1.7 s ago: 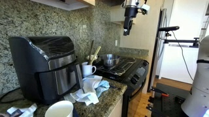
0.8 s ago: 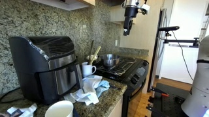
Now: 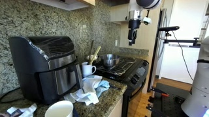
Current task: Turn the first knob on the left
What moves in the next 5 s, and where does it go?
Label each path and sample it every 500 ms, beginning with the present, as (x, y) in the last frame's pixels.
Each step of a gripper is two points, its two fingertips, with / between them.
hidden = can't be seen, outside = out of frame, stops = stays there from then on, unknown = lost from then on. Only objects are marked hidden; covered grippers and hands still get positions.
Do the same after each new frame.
gripper: (133, 44)/(130, 45) (136, 53)/(133, 55) (137, 55)/(134, 57) (137, 59)/(134, 61) (138, 68)/(134, 71) (140, 76)/(136, 79) (140, 80)/(135, 83) (139, 80)/(135, 83) (138, 78)/(135, 82) stops

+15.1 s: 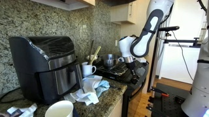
gripper: (134, 79)/(135, 80) (135, 79)/(135, 80) (135, 79)/(135, 80) (135, 79)/(135, 80) (135, 79)/(135, 80) (135, 79)/(135, 80) (135, 82)/(135, 86) (135, 81)/(135, 86) (134, 80)/(133, 84) (131, 76)/(130, 80) (131, 71)/(129, 75)

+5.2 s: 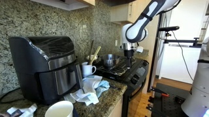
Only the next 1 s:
gripper: (130, 68)/(129, 72) (129, 60)/(127, 63) (128, 52)/(126, 54)

